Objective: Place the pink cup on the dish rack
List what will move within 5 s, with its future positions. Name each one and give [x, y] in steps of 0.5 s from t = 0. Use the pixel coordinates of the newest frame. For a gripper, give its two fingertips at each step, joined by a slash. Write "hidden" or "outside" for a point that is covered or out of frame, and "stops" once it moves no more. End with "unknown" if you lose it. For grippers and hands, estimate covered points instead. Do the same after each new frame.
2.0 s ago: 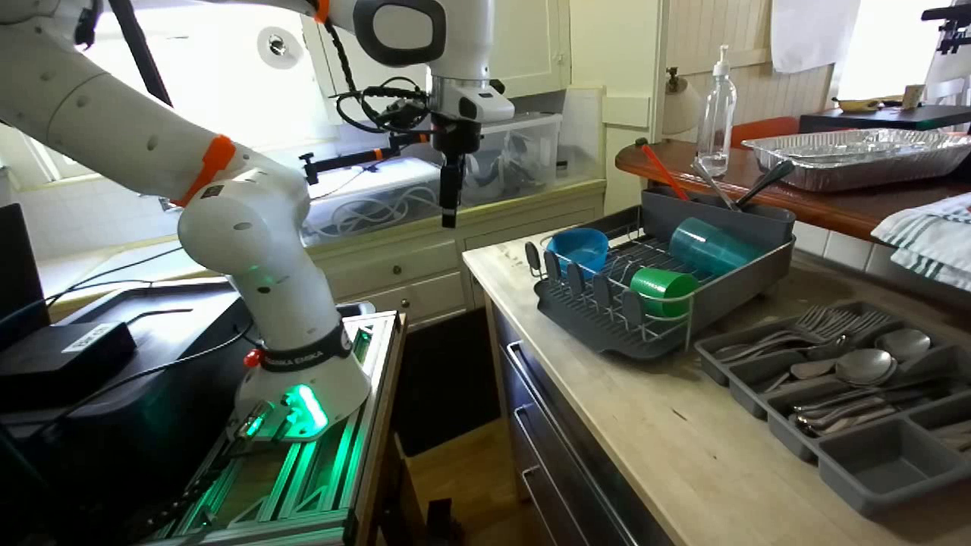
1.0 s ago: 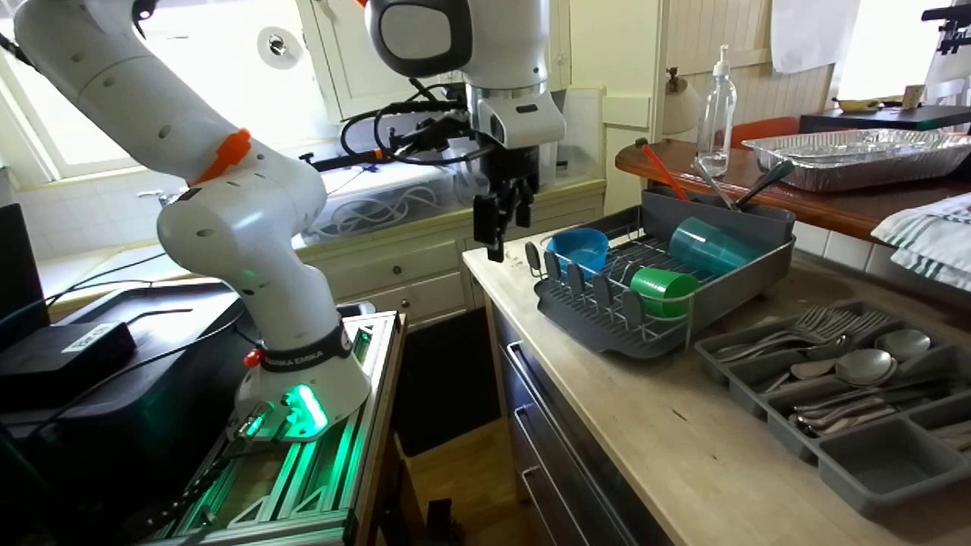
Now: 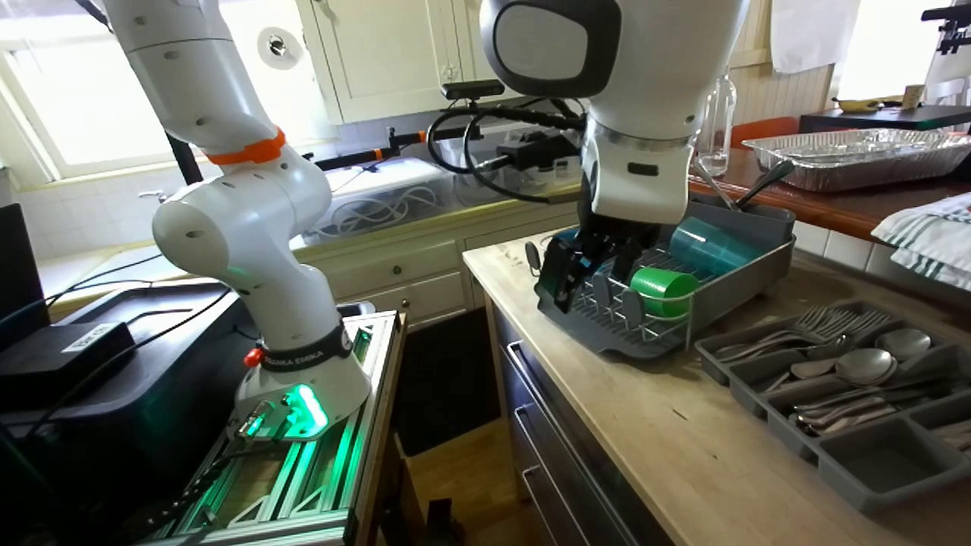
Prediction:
gripper: [563, 310]/[614, 281] [636, 363]/[716, 345] [737, 430]/[854, 435] [799, 455]/[946, 470] [960, 524]/outside outside outside outside outside outside outside

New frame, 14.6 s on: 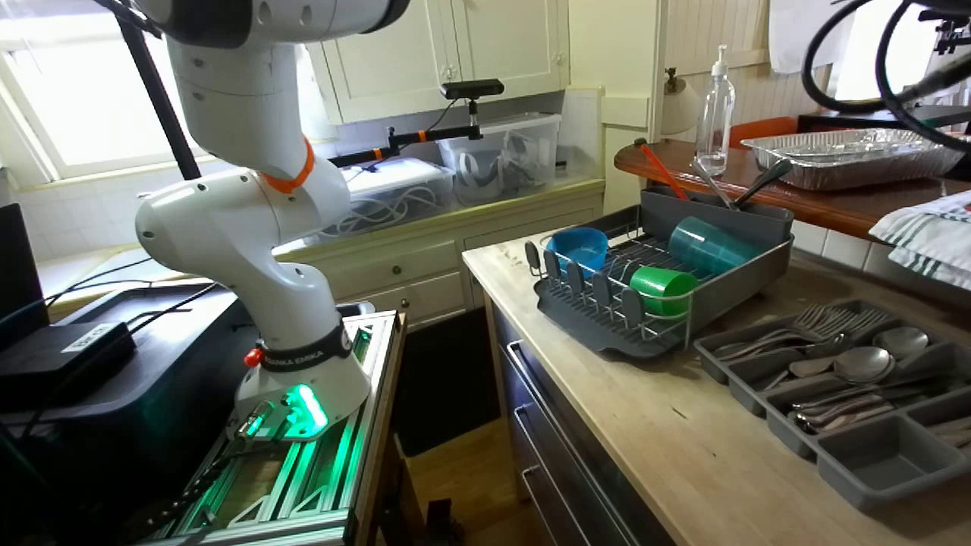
pink cup: hidden hidden hidden [909, 47] [880, 51] [804, 45] [723, 37] [699, 43] [666, 59] [619, 107] [629, 126]
gripper: outside outside outside [949, 53]/outside [901, 57]/[940, 15] outside [736, 2]/outside [707, 20]/[722, 15] [681, 15]/[700, 13] [606, 91]/[627, 86] [631, 107]/[646, 102]

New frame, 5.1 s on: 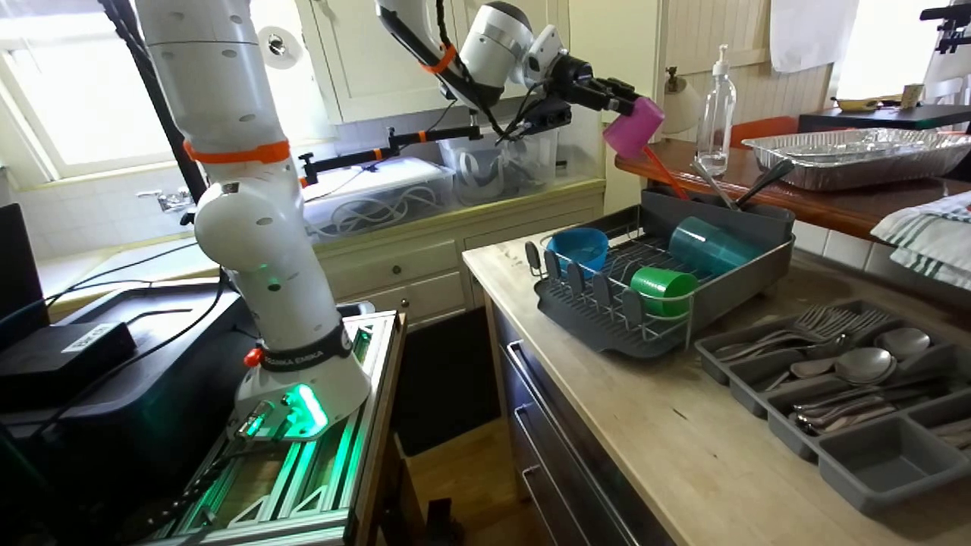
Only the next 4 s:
pink cup: [633, 127] [626, 135] [593, 174] [603, 174] [613, 174] [628, 186] [630, 231] [637, 236] [645, 241]
gripper: [634, 108]/[648, 104] [624, 114]/[641, 110] [587, 157]/[610, 151] [601, 156]/[622, 148] [609, 159]/[629, 152] [624, 170]/[646, 162] [628, 188]/[649, 180] [634, 196]/[655, 189] [608, 188]/[640, 181]

